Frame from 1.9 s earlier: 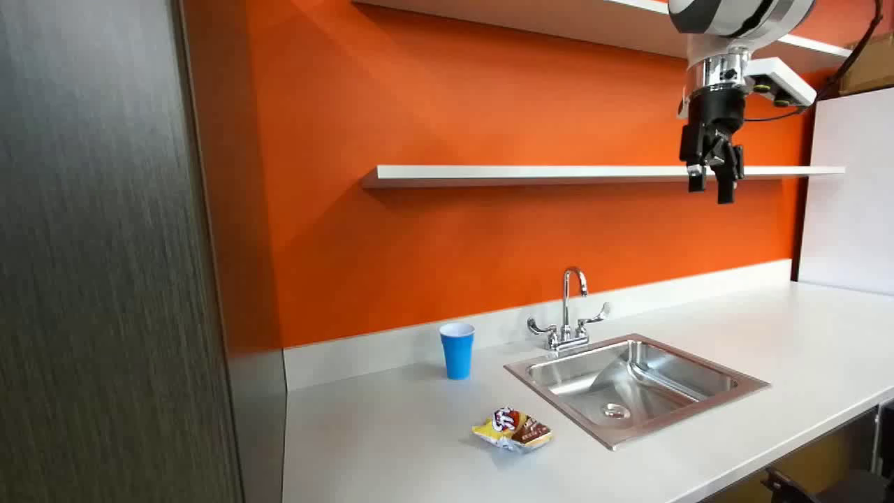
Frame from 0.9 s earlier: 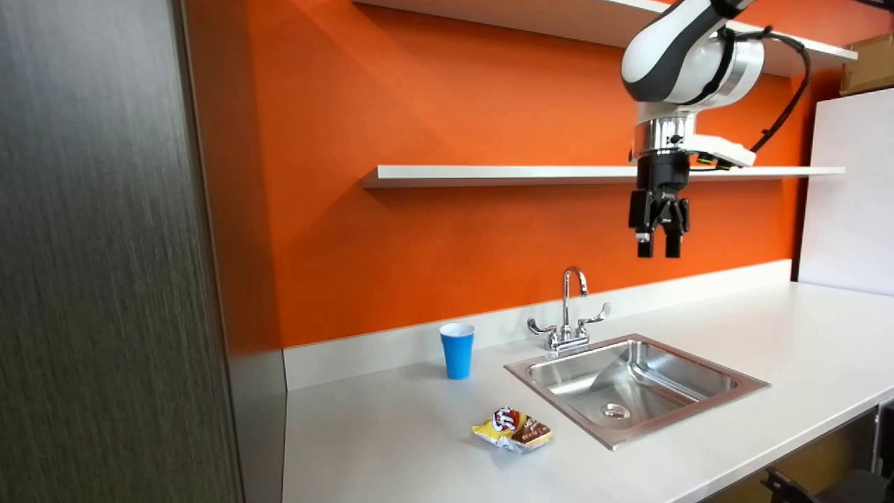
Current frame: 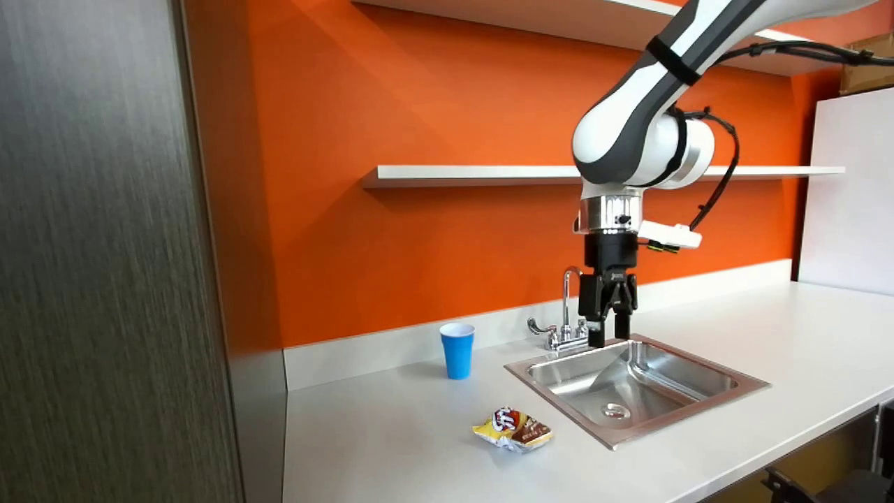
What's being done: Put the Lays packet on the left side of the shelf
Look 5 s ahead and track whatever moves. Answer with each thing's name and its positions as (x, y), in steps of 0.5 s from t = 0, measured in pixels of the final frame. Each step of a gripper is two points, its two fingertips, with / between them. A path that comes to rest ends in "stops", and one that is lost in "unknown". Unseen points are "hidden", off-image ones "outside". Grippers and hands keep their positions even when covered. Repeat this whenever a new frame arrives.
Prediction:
gripper: (620, 338)/(600, 346) (598, 363)/(579, 377) (576, 381)/(557, 396) (554, 391)/(536, 406) (541, 398)/(522, 413) (537, 400)/(518, 414) (536, 408)/(517, 422) (532, 411)/(513, 425) (530, 419)/(515, 430) (525, 431)/(521, 433) (525, 431)/(524, 432)

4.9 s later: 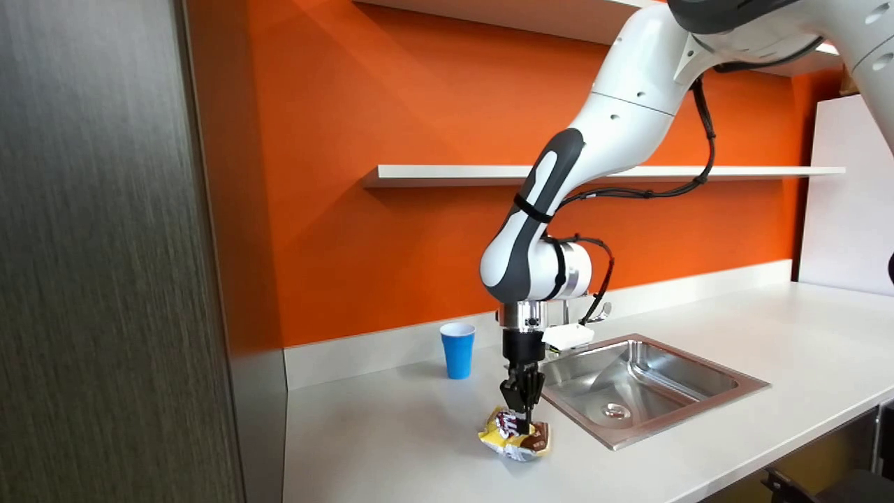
yellow and brown Lays packet: (515, 435) (523, 399) (532, 364) (534, 296) (511, 197) (488, 142) (471, 121) (462, 124) (456, 132) (457, 141) (456, 154)
gripper: (524, 432)/(524, 432) (523, 412)/(523, 412) (536, 367)/(536, 367) (547, 296)/(547, 296) (525, 191)/(524, 191) (498, 131)/(497, 131) (479, 119)/(479, 119) (469, 120)/(469, 120) (461, 133)/(461, 133) (462, 141)/(461, 141) (464, 147)/(463, 147)

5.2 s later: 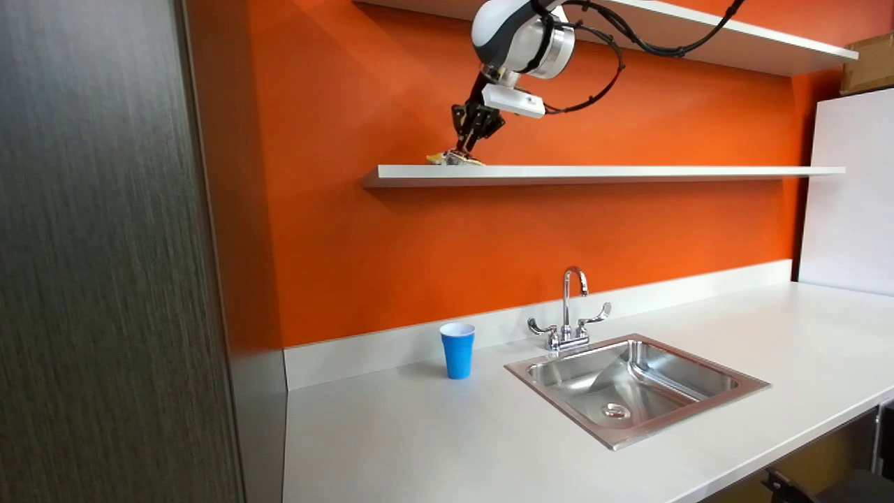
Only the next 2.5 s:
gripper: (467, 149)/(460, 148) (477, 143)/(452, 140) (487, 122)/(456, 117) (523, 96)/(489, 91) (589, 127)/(553, 123) (645, 185)/(611, 181)

